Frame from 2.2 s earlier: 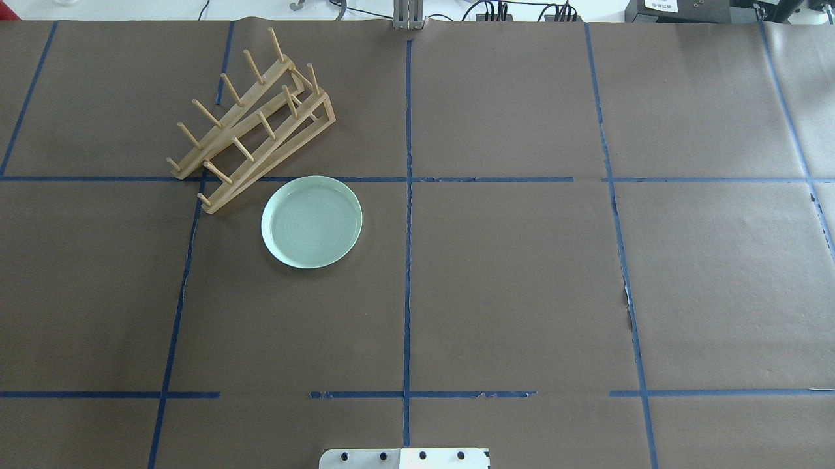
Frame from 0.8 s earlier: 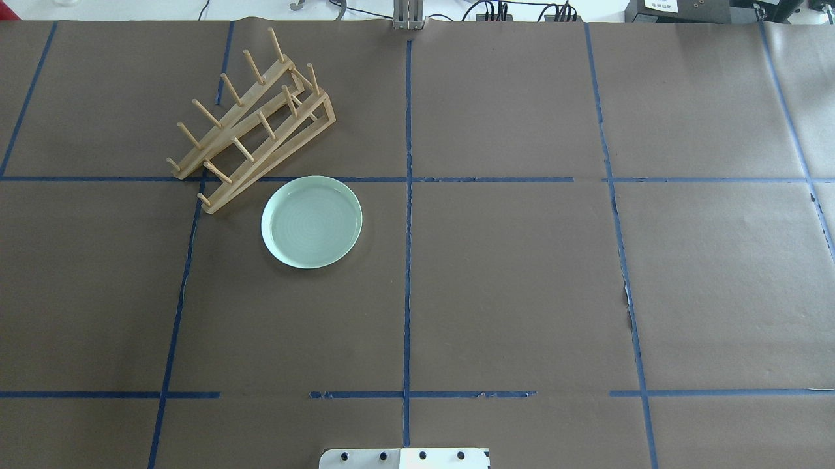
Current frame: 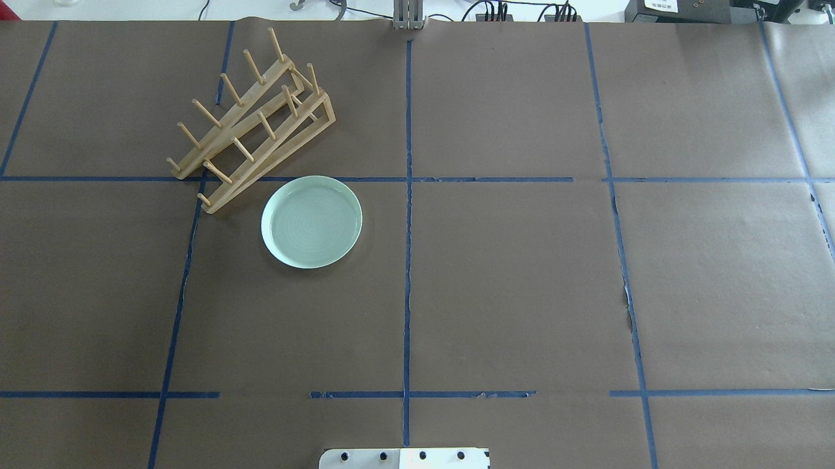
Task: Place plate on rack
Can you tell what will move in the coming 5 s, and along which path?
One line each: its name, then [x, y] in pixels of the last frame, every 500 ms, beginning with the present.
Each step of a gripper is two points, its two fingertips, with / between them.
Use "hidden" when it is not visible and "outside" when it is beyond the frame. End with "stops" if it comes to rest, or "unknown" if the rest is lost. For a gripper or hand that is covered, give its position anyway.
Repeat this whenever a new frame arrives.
pale green plate: [312, 223] [312, 223] [312, 223] [312, 223] [312, 223] [312, 223] [312, 223] [312, 223] [311, 221] [311, 218] [310, 185]
robot's left gripper: outside outside outside/[49, 156] [183, 194]/[235, 177] [297, 227]/[348, 213] [329, 221]/[378, 215] [336, 218]/[381, 215] [338, 223]/[376, 220] [344, 226]/[370, 224] [357, 220]/[360, 220] [359, 166]/[361, 166]

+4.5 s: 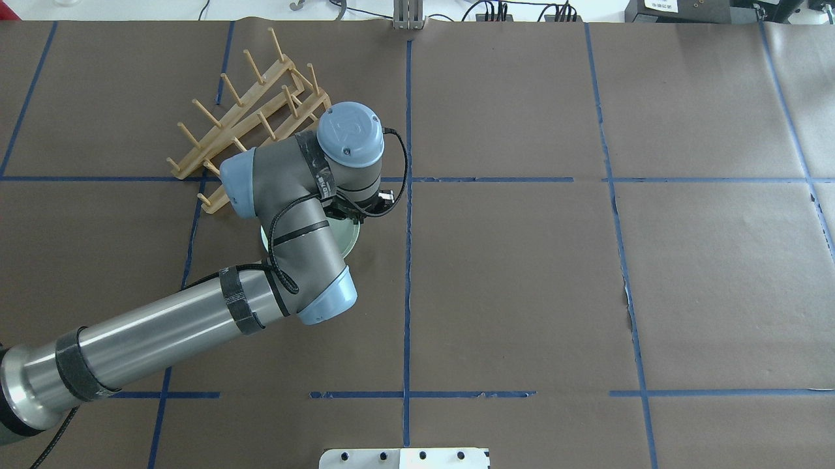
pale green plate: [311, 219] [310, 186] [289, 125] [259, 51] [243, 3] [256, 10] [268, 29] [275, 47] [280, 61] stops
robot's left gripper: [357, 221]/[360, 221] [360, 168]/[361, 167] [322, 82]/[323, 81] outside outside outside outside [265, 2]/[265, 0] [272, 18]/[272, 17] [273, 25]/[274, 23] [267, 34]/[274, 3]

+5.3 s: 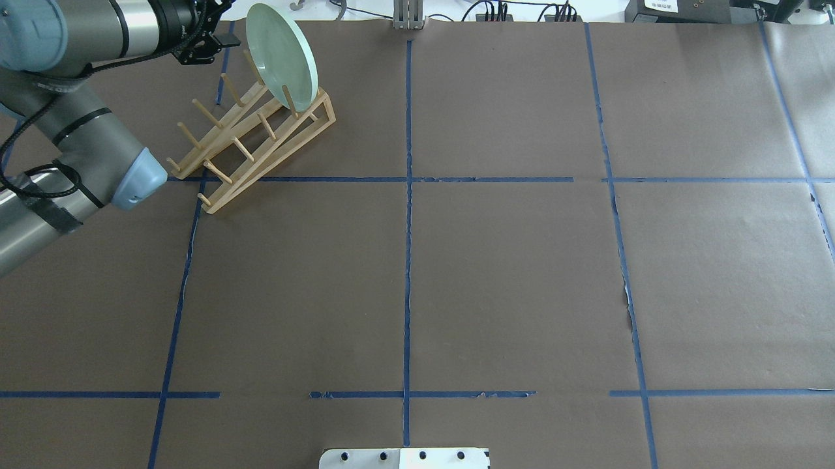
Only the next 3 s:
robot's left gripper: [238, 38]/outside [123, 55]/[158, 26] outside/[25, 85] outside outside outside outside

